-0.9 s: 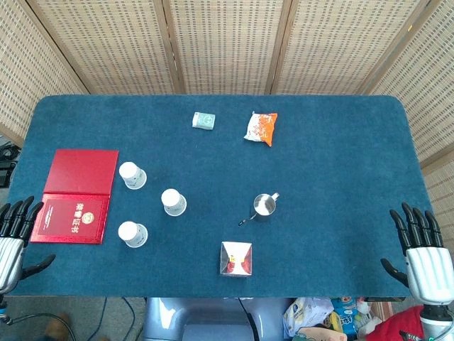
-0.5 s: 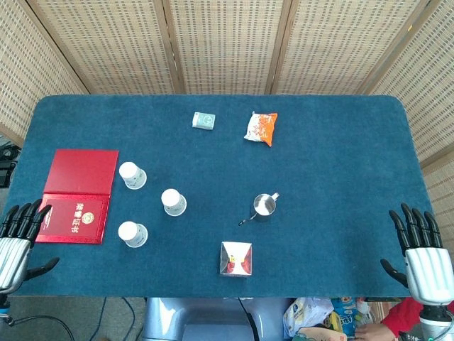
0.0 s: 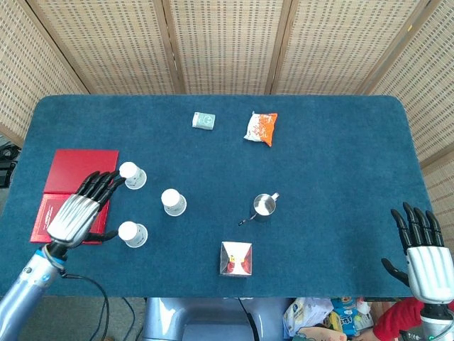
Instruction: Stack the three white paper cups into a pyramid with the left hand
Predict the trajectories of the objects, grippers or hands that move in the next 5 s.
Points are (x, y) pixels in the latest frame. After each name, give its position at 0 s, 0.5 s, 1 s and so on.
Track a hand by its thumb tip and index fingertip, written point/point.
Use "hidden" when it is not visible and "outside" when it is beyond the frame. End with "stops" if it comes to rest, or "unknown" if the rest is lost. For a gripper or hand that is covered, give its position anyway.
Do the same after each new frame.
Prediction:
white paper cup: (174, 202) (174, 202) (174, 203) (173, 206) (169, 225) (163, 236) (157, 237) (152, 237) stops
left robot hand: (117, 232)/(125, 179) (154, 222)/(165, 178) (171, 214)/(178, 185) (172, 215)/(175, 194) (166, 236)/(173, 213) (158, 246)/(167, 223) (152, 246)/(162, 225) (147, 246)/(157, 224) (143, 243)/(165, 198) (128, 204)/(137, 157) (127, 187)/(131, 146)
right robot hand: (382, 259)/(392, 210) (386, 257)/(397, 207) (388, 256)/(401, 206) (388, 256)/(401, 205) (386, 257)/(399, 206) (385, 257)/(397, 207) (384, 257)/(396, 207) (384, 257)/(396, 207) stops
human hand: (354, 338)/(353, 340) (362, 339)/(353, 336) outside (369, 326)/(367, 335) outside outside (367, 305)/(362, 311) (384, 323)/(383, 332) (358, 313)/(358, 321) stops

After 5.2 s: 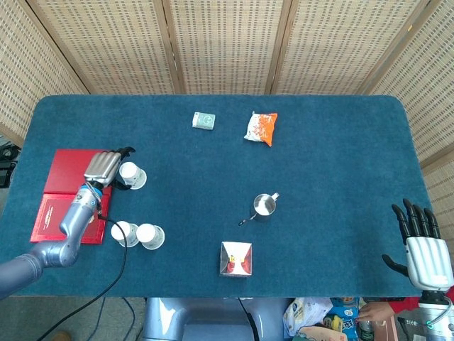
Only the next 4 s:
white paper cup: (133, 175) (133, 175) (138, 172) (139, 198) (135, 227) stops
left robot hand: (131, 187)/(135, 151) (133, 181)/(134, 159) (138, 178)/(138, 157) (135, 208)/(141, 184) (129, 236)/(139, 212) (127, 237)/(138, 214) (126, 237)/(138, 215) (125, 242)/(147, 198) (73, 218)/(72, 166)
human hand: (360, 309)/(356, 318) (348, 312)/(340, 316) (357, 308)/(353, 317) outside outside outside outside outside (337, 304)/(331, 301)

